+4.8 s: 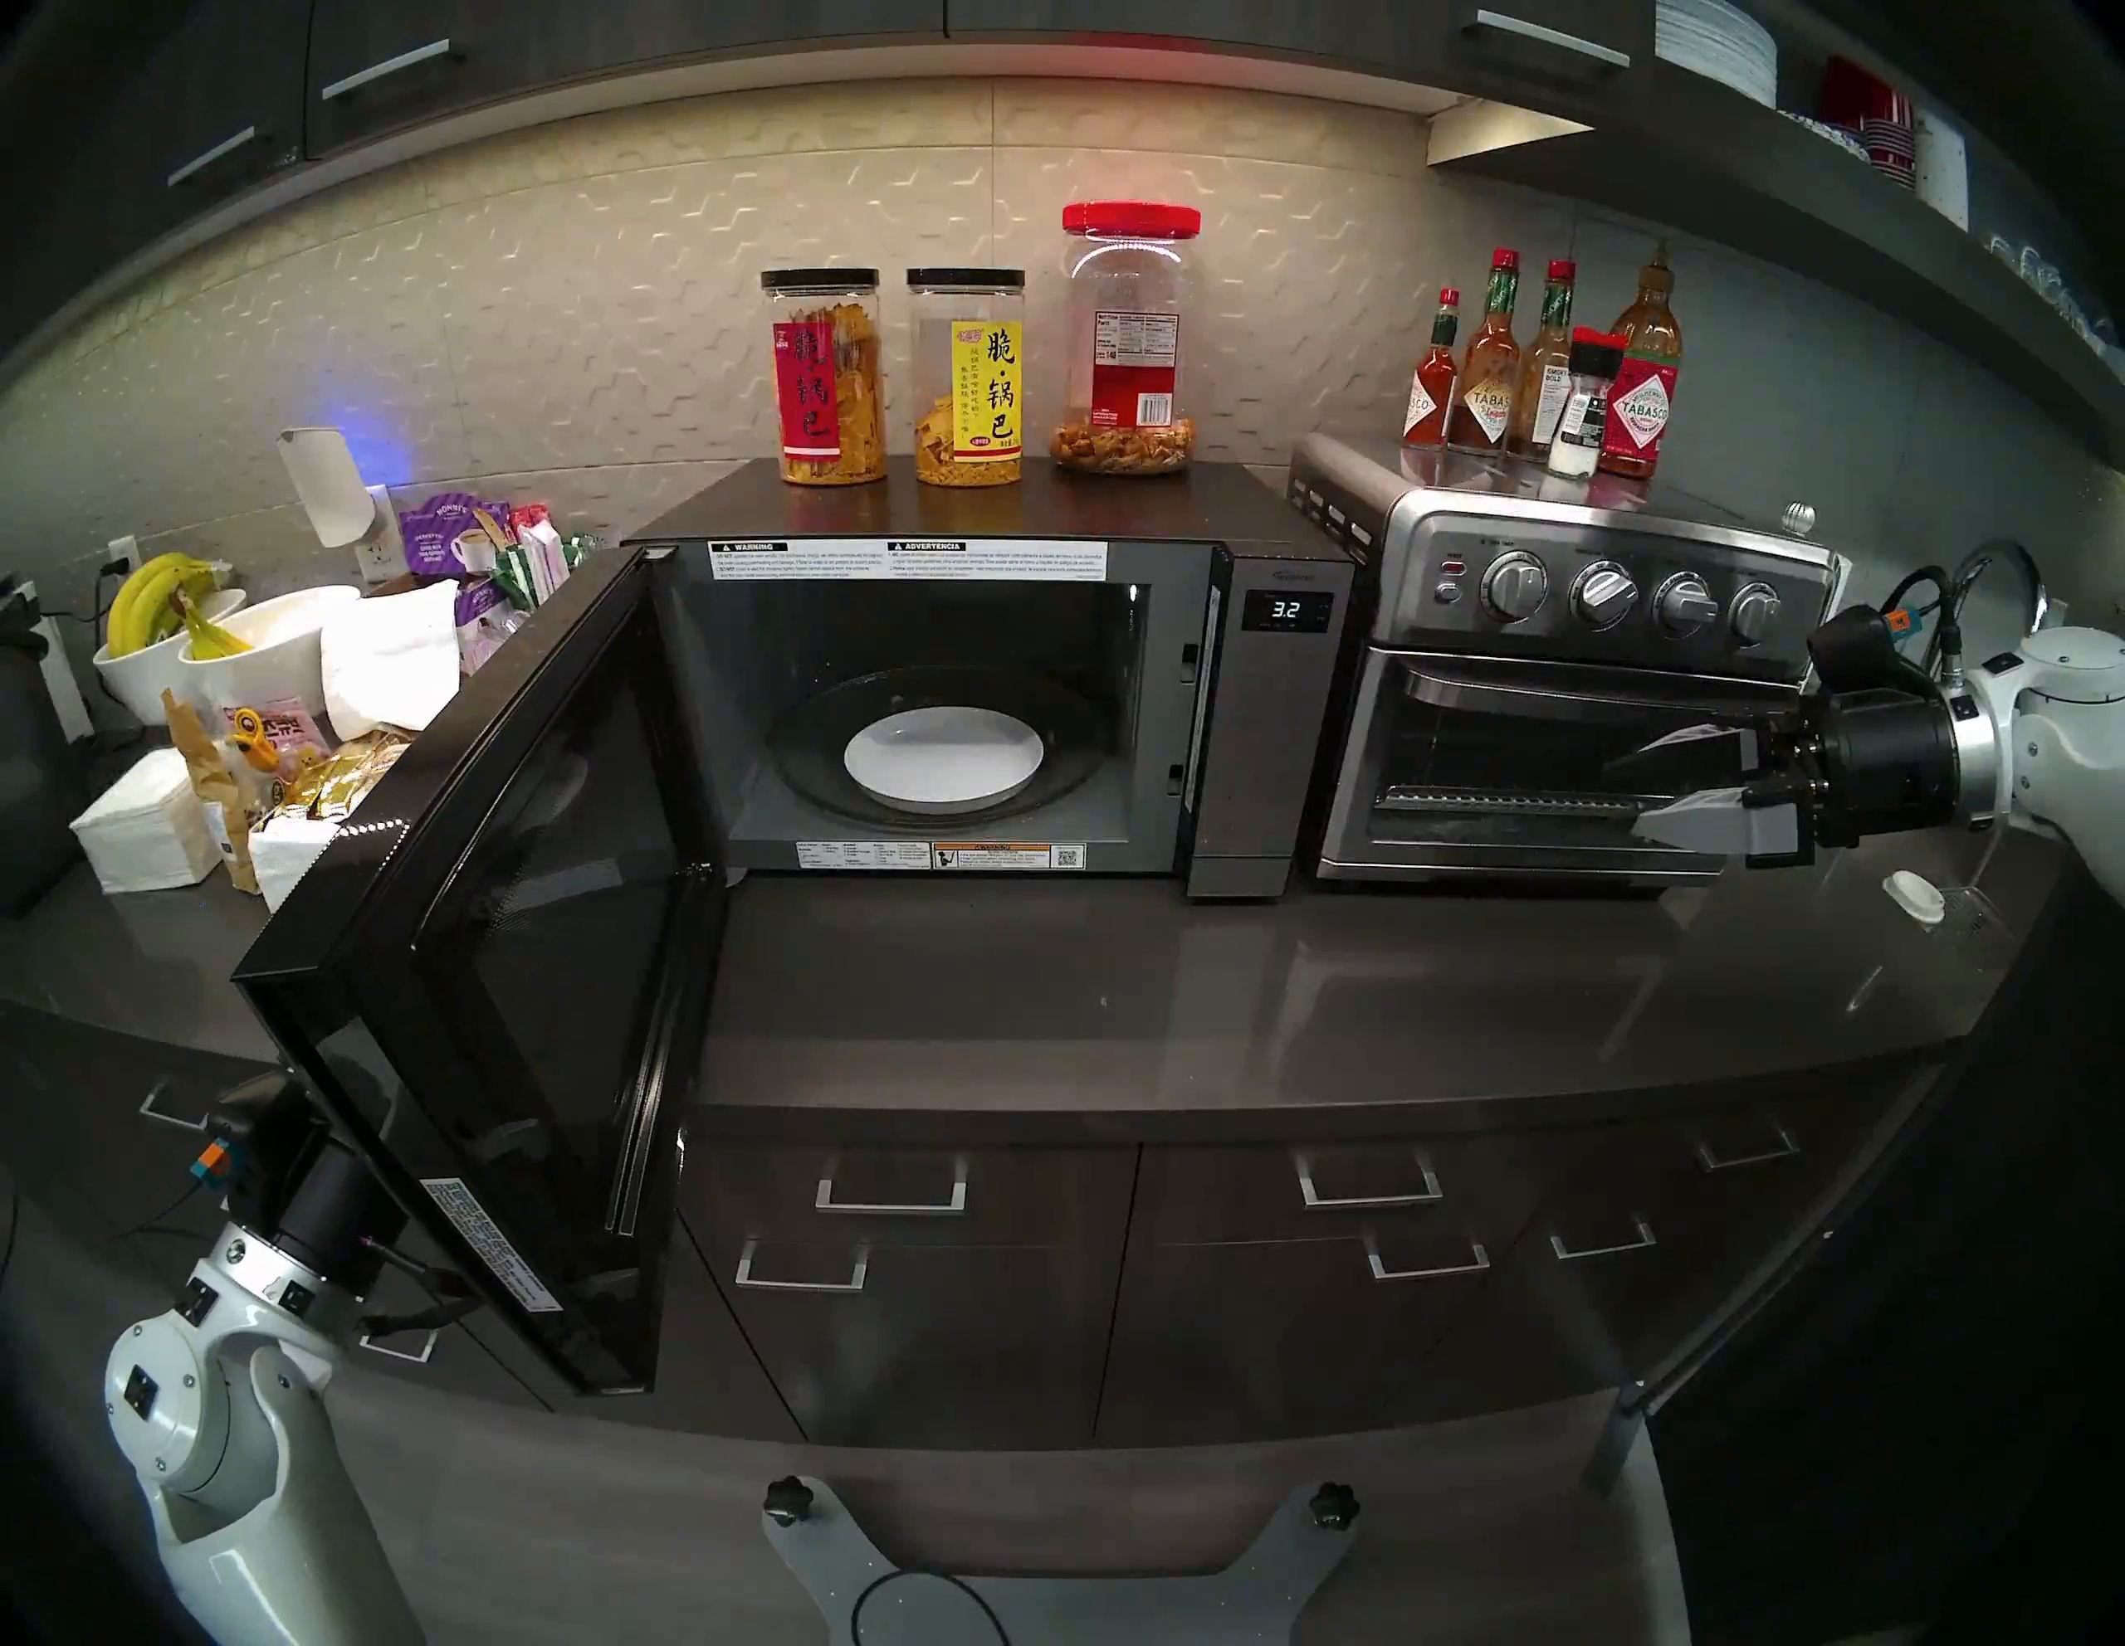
black microwave door: (531, 949) (634, 934) (737, 919) (837, 873) (897, 830) (908, 792) (919, 755) (922, 737) stops
left gripper: (378, 982)/(495, 1039) (483, 956)/(594, 1002) (588, 929)/(694, 966) (661, 899)/(777, 936) (731, 883)/(853, 913) (769, 850)/(889, 875) (808, 816)/(925, 838) (820, 797)/(935, 815) (814, 786)/(928, 802) (808, 775)/(921, 789) (752, 767)/(872, 775)

